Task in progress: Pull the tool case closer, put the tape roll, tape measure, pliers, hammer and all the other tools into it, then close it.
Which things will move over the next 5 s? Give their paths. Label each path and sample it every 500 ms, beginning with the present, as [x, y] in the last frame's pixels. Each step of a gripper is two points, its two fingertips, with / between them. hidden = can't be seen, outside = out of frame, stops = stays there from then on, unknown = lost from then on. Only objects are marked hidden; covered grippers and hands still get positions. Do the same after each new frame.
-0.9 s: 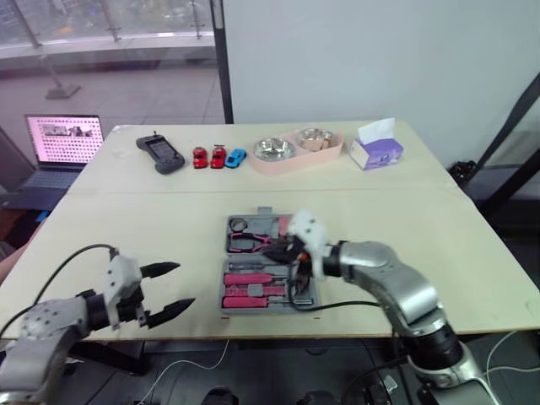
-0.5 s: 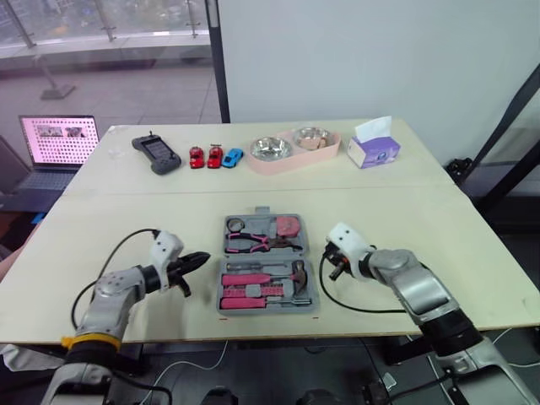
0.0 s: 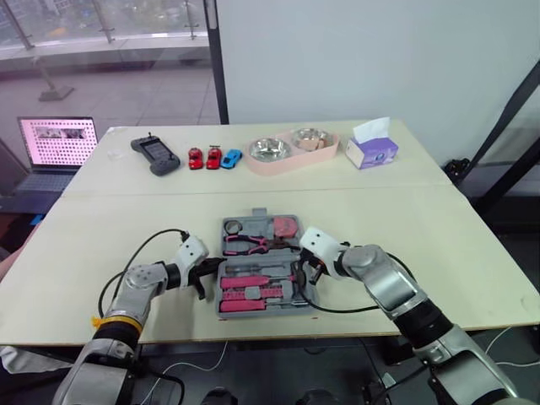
grey tool case: [264, 266] [264, 273] [265, 275] [265, 277] [266, 279] [266, 279] [267, 279] [269, 279] [267, 281] [262, 281] [257, 281]
black tape roll: [233, 227] [233, 233] [234, 234] [235, 235] [236, 236] [236, 236] [237, 236] [239, 236] [236, 239] [229, 240] [221, 238]
pink tape measure: [285, 227] [286, 232] [287, 234] [289, 236] [290, 238] [290, 238] [291, 238] [293, 239] [289, 240] [282, 239] [276, 235]
pink and black pliers: [260, 245] [260, 251] [260, 253] [261, 255] [262, 256] [263, 257] [264, 257] [266, 257] [263, 259] [257, 260] [251, 261]
pink-handled hammer: [266, 280] [267, 288] [267, 291] [267, 293] [267, 296] [268, 296] [270, 296] [271, 295] [268, 297] [263, 298] [258, 298]
pink-handled screwdriver: [262, 305] [262, 314] [263, 317] [263, 320] [263, 323] [263, 323] [264, 323] [266, 322] [263, 323] [259, 324] [255, 325]
clear tester screwdriver: [254, 268] [255, 275] [255, 278] [256, 280] [256, 283] [256, 283] [257, 282] [259, 282] [256, 283] [251, 285] [246, 286]
left gripper: [227, 258]/[225, 261] [227, 266]/[225, 268] [227, 267]/[226, 270] [228, 269]/[226, 272] [228, 271]/[226, 273] [214, 275]/[213, 277] [212, 283]/[212, 286] [238, 303]/[238, 306] [241, 310]/[241, 313] [238, 312]/[238, 315] [232, 312]/[232, 315]
right gripper: [298, 256]/[300, 259] [295, 260]/[297, 262] [296, 262]/[297, 264] [296, 263]/[298, 266] [296, 265]/[298, 268] [306, 260]/[307, 263] [310, 258]/[312, 261] [306, 255]/[307, 258] [298, 247]/[299, 249] [282, 240]/[283, 243] [269, 234]/[270, 237]

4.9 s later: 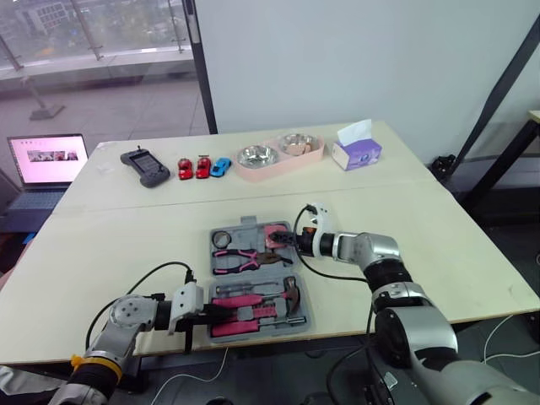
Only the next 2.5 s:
grey tool case: [257, 281] [255, 280] [253, 279] [253, 281] [258, 292] [264, 303]
black tape roll: [222, 239] [218, 237] [215, 236] [212, 235] hidden hidden
left gripper: [235, 312]/[235, 316] [222, 309]/[222, 312] [209, 306]/[209, 309] [195, 302]/[195, 305] [175, 294]/[175, 297] [154, 286]/[154, 289]
right gripper: [269, 235]/[270, 237] [269, 233]/[270, 236] [269, 232]/[269, 235] [275, 233]/[275, 237] [310, 239]/[302, 256] [345, 246]/[329, 274]

